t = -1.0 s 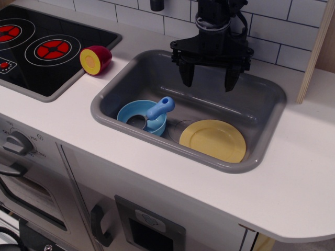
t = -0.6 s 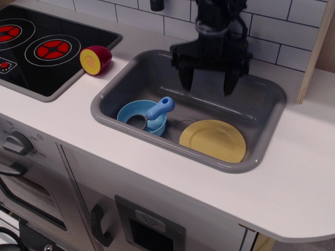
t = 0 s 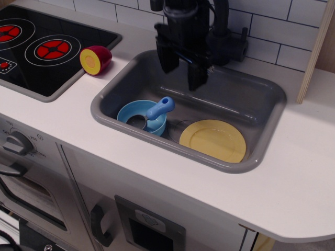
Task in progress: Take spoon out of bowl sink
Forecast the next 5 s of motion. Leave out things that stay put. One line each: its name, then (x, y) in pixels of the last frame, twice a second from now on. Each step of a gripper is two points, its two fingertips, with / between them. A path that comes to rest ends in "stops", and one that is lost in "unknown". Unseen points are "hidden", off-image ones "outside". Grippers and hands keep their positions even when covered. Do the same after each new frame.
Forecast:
gray spoon with blue handle: (150, 114) (150, 114) (150, 114) (150, 114) (148, 113) (145, 103) (141, 88) (165, 76) (181, 75) (182, 83) (189, 91)
black robot gripper: (167, 72)/(193, 90) (161, 75)/(181, 97) (156, 88)/(173, 112) (154, 92)/(170, 114) (155, 97)/(166, 112) (154, 89)/(162, 100) (151, 72)/(159, 82) (185, 65)/(187, 74) (199, 66)/(198, 74) (199, 75)/(197, 84) (208, 86)/(205, 94)

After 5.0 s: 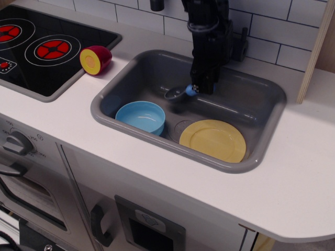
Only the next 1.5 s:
gray spoon with blue handle: (189, 91) (194, 104) (195, 106) (195, 106)
black robot gripper: (208, 86)/(205, 94) (211, 85)/(201, 105) (214, 79)/(204, 102) (209, 64)/(206, 84)

